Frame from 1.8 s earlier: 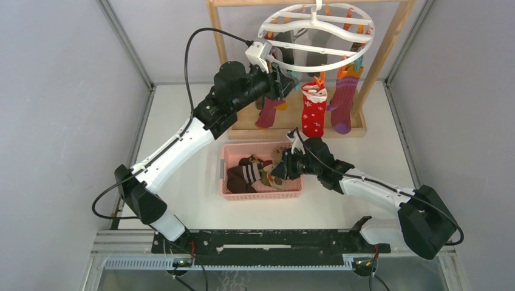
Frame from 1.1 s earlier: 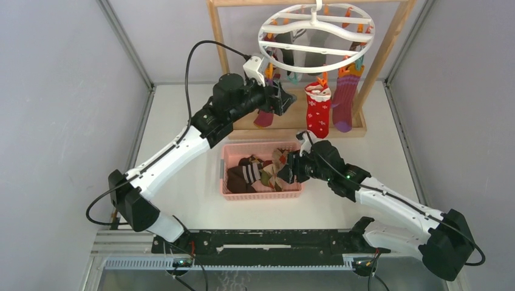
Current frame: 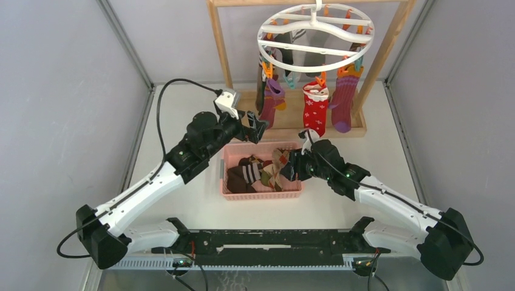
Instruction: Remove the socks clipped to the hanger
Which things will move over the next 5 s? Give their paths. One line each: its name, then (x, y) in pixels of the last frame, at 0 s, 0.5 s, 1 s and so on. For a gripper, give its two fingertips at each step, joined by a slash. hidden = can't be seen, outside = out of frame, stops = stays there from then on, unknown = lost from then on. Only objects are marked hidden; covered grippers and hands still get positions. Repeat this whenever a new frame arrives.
purple and maroon sock with orange toe: (273, 102) (273, 102) (271, 102) (272, 102) (274, 102) (275, 103) (275, 105) (277, 108) (278, 109) (278, 109) (289, 107)
robot's left gripper: (246, 113)/(268, 121) (252, 116)/(273, 123) (251, 119)/(270, 125) (254, 125)/(272, 131) (258, 121)/(274, 127) (265, 122)/(271, 124) (269, 126)/(272, 127) (276, 128)/(279, 129) (277, 129)/(280, 130) (278, 128)/(280, 129) (262, 121)/(280, 129)
robot's right gripper: (281, 171)/(290, 168) (283, 169)/(292, 166) (284, 170)/(293, 167) (285, 169)/(294, 166) (286, 170)/(295, 167) (286, 169)/(295, 167) (287, 168)/(296, 165) (286, 159)/(293, 158) (272, 139)/(282, 137) (277, 137)/(277, 137) (285, 130)/(285, 130)

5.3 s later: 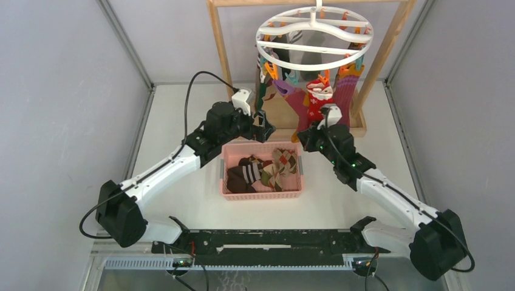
purple and maroon sock with orange toe: (297, 105) (320, 104) (340, 102) (341, 104) (339, 106) (326, 112) (315, 114) (311, 114) stops
green dotted Christmas sock: (262, 92) (270, 96) (281, 101) (294, 107) stops
red snowflake sock: (319, 103) (342, 97) (360, 92) (360, 90) (356, 87) (349, 91) stops
robot's left gripper: (255, 121)/(274, 128) (250, 121)/(270, 128) (249, 121)/(269, 128) (249, 122)/(269, 129) (253, 123)/(272, 130) (265, 131)/(284, 139) (264, 129)/(283, 137) (259, 126)/(278, 133) (253, 127)/(274, 134) (250, 131)/(271, 138) (252, 139)/(271, 147)
robot's right gripper: (299, 133)/(299, 133) (333, 126)/(333, 126) (357, 121)/(357, 121) (353, 121)/(353, 121) (344, 124)/(344, 124) (337, 124)/(340, 127) (326, 121)/(332, 122) (290, 130)/(295, 129) (294, 118)/(300, 118) (290, 119)/(299, 118) (296, 111)/(305, 110)

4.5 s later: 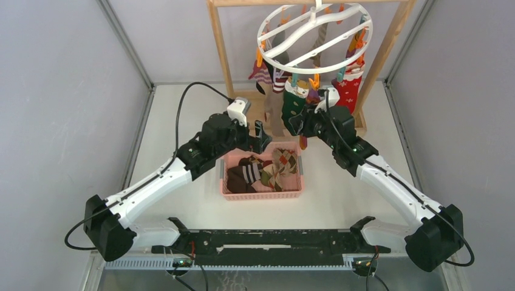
green dotted Christmas sock: (294, 107) (293, 106) (292, 106) (288, 107) (286, 105) (286, 105) (286, 105) (286, 106) (286, 109) (283, 115) (277, 119)
red snowflake sock: (348, 88) (348, 88) (347, 89) (346, 93) (346, 95) stops
robot's left gripper: (251, 131)/(271, 138) (251, 140)/(270, 148) (247, 149)/(267, 156) (248, 152)/(267, 159) (245, 153)/(264, 161) (245, 153)/(264, 161) (245, 153)/(264, 161) (244, 155)/(263, 163) (244, 155)/(263, 163) (243, 154)/(262, 161) (242, 144)/(262, 151)
robot's right gripper: (291, 119)/(299, 118) (296, 111)/(305, 110) (295, 123)/(305, 122) (291, 117)/(302, 116) (293, 129)/(305, 127) (279, 136)/(291, 134) (280, 129)/(291, 128) (280, 120)/(289, 120) (282, 117)/(282, 117) (276, 127)/(276, 127) (264, 133)/(264, 133)

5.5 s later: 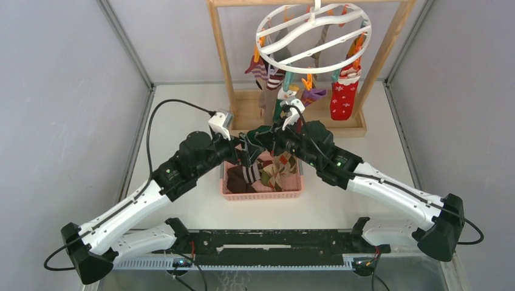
green dotted Christmas sock: (273, 121) (270, 121) (268, 119) (267, 118) (264, 114) (262, 108) (256, 101) (250, 96) (249, 88) (252, 88) (256, 93)
robot's left gripper: (243, 140)/(263, 148) (245, 142)/(264, 151) (250, 141)/(265, 150) (259, 146)/(259, 146) (256, 144)/(256, 144) (251, 132)/(251, 132) (246, 118)/(246, 118) (239, 112)/(239, 112) (233, 94)/(233, 94) (240, 92)/(240, 92) (246, 106)/(246, 106)
robot's right gripper: (256, 136)/(256, 136) (253, 139)/(253, 139) (252, 140)/(252, 140) (251, 141)/(251, 141) (264, 137)/(272, 133) (281, 111)/(290, 108) (277, 87)/(286, 86) (278, 83)/(287, 82) (279, 87)/(288, 86) (292, 83)/(302, 83) (278, 93)/(290, 89)

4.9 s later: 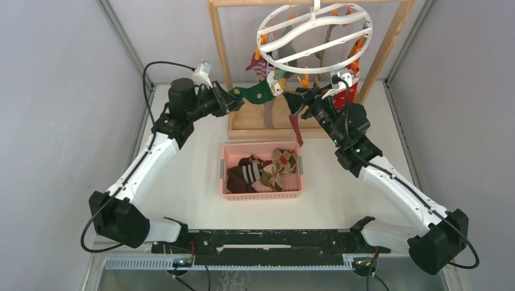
purple and maroon sock with orange toe: (298, 113) (299, 113) (299, 114) (296, 111) (300, 111) (306, 111) (306, 111) (309, 113) (307, 110) (310, 112) (312, 112)
green dotted Christmas sock: (256, 92) (256, 95) (249, 95) (251, 96) (253, 96) (255, 96) (249, 105) (235, 123) (236, 126) (241, 141) (243, 152)
robot's left gripper: (243, 102)/(243, 102) (245, 108)/(245, 108) (239, 107)/(239, 107) (238, 110)/(239, 110) (239, 112)/(239, 112) (240, 113)/(240, 113) (241, 114)/(241, 114) (241, 114)/(241, 114) (241, 120)/(241, 120) (244, 138)/(244, 138) (248, 150)/(249, 150)
robot's right gripper: (284, 92)/(296, 89) (271, 89)/(284, 86) (275, 84)/(288, 82) (281, 78)/(293, 77) (278, 75)/(290, 74) (284, 71)/(293, 71) (285, 71)/(291, 71) (287, 71)/(290, 71) (285, 73)/(293, 73) (286, 78)/(297, 78) (285, 106)/(295, 105)

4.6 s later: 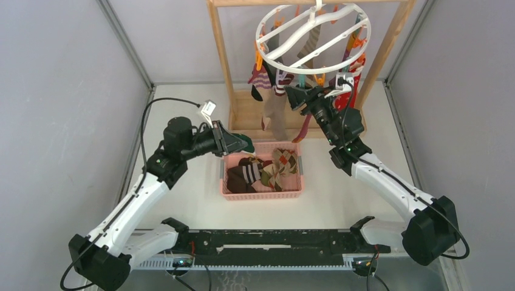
green dotted Christmas sock: (242, 144) (243, 155) (243, 167) (244, 175) stops
robot's left gripper: (246, 143)/(247, 143) (248, 155)/(251, 155) (242, 172)/(259, 171) (238, 177)/(259, 181) (229, 170)/(252, 174) (245, 171)/(259, 173) (237, 172)/(258, 174) (234, 165)/(256, 168) (236, 170)/(257, 172) (241, 174)/(262, 172) (241, 170)/(264, 168)
robot's right gripper: (287, 85)/(297, 85) (282, 115)/(292, 113) (279, 135)/(289, 133) (283, 141)/(294, 139) (281, 156)/(293, 153) (269, 174)/(282, 170) (266, 175)/(285, 169) (275, 175)/(293, 167) (293, 166)/(311, 161) (298, 169)/(317, 168) (304, 165)/(323, 164)

